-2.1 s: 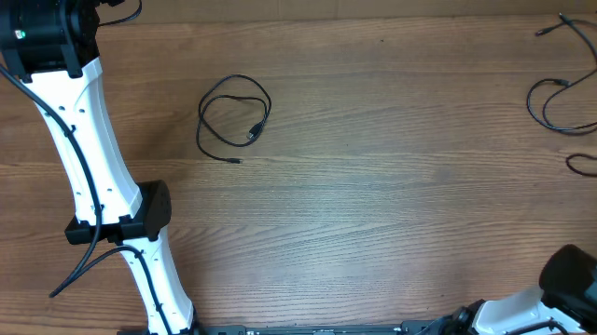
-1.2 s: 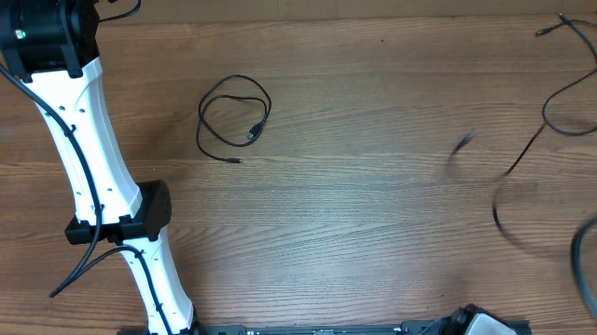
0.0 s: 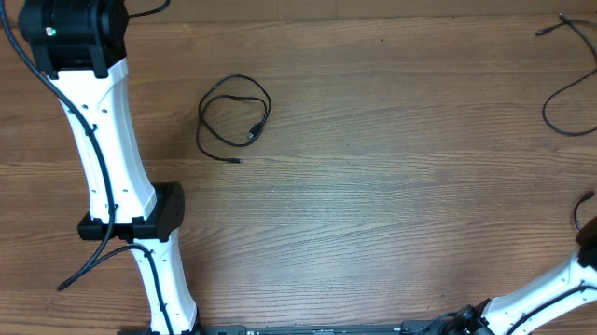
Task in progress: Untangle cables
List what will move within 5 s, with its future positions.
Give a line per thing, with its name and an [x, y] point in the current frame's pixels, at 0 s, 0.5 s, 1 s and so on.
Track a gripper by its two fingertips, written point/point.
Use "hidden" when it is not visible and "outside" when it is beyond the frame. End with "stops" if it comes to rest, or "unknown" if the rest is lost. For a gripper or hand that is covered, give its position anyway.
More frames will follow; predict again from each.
black USB cable: [234, 118] [234, 118] [234, 118] [234, 118] [234, 118] [234, 118] [234, 118] [234, 118] [234, 118] [297, 85] [359, 52]
black USB cable: [586, 211] [582, 198] stops
robot's left gripper: outside outside outside outside outside [88, 14]/outside [70, 30]/[115, 2] stops
robot's right gripper: outside outside outside outside outside/[521, 3] [306, 66]/[343, 71] [241, 136]/[276, 129] [246, 114]/[269, 110] [252, 121]/[263, 120] [262, 113]/[262, 113] outside

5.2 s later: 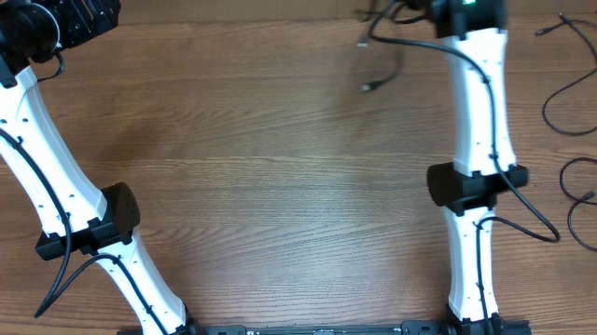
black USB cable: [384, 39] [444, 86] [491, 91] [527, 112] [529, 139] [526, 160] [494, 156] [493, 149] [499, 140] stops
robot's left gripper: [73, 29]/[120, 4] [108, 14]/outside [135, 1]/outside outside outside outside outside outside outside [164, 8]/outside [191, 45]/[287, 66]
robot's right gripper: outside [485, 24]/[485, 24] [532, 22]/[532, 22] outside [558, 110]/[558, 110] [486, 125]/[486, 125] [407, 113]/[407, 113] [492, 109]/[493, 110] [474, 90]/[508, 114] [479, 58]/[516, 82] [475, 47]/[512, 69]

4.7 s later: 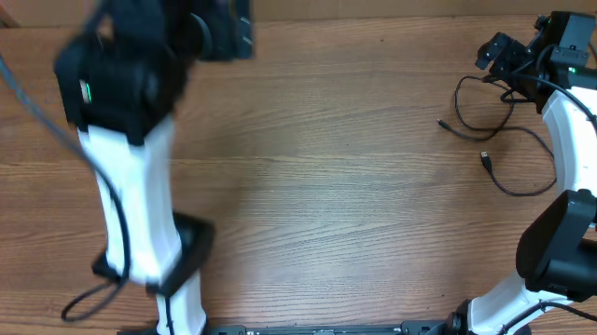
robot's left gripper: [174, 17]/[244, 20] [192, 70]/[298, 93] [78, 78]/[205, 88] [125, 20]/[224, 20] outside outside [82, 29]/[182, 66] [146, 27]/[222, 64] [194, 13]/[257, 57] outside/[267, 29] [183, 15]/[250, 56]
robot's right gripper: [482, 52]/[519, 75] [468, 45]/[505, 67] [445, 46]/[483, 65] [437, 49]/[474, 67] [436, 53]/[474, 71] [436, 54]/[473, 72] [430, 73]/[466, 92] [413, 80]/[448, 94] [412, 52]/[448, 60] [412, 51]/[448, 59] [408, 59]/[443, 68]

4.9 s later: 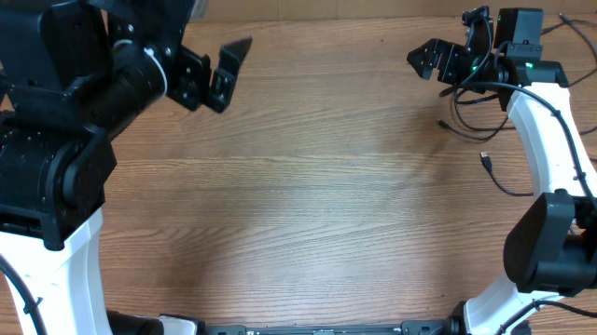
robot's left gripper: [179, 3]/[248, 45] [188, 53]/[250, 91] stops
robot's right gripper: [410, 59]/[444, 68] [392, 51]/[427, 55] [390, 39]/[427, 42] [399, 56]/[437, 62] [412, 46]/[453, 53] [505, 60]/[573, 65] [468, 152]/[525, 153] [461, 166]/[515, 169] [466, 173]/[519, 178] [456, 180]/[505, 186] [451, 183]/[500, 188]

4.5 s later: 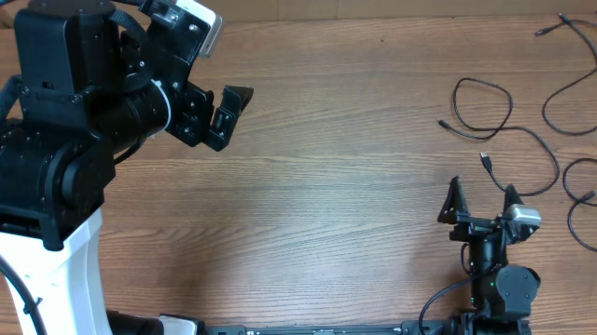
robot's left gripper: [189, 57]/[250, 94] [189, 57]/[250, 94] [189, 57]/[250, 94] [189, 57]/[250, 94] [189, 57]/[250, 94] [189, 57]/[250, 94] [190, 59]/[251, 96] [147, 23]/[223, 67] [172, 83]/[237, 137] [173, 111]/[237, 136] [152, 116]/[217, 131]

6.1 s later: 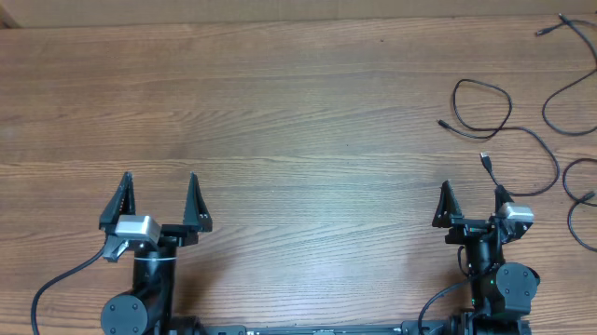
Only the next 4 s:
robot's left gripper: [132, 174]/[192, 175] [141, 183]/[198, 184] [137, 200]/[180, 185] [153, 197]/[203, 193] [157, 198]/[207, 196] stops

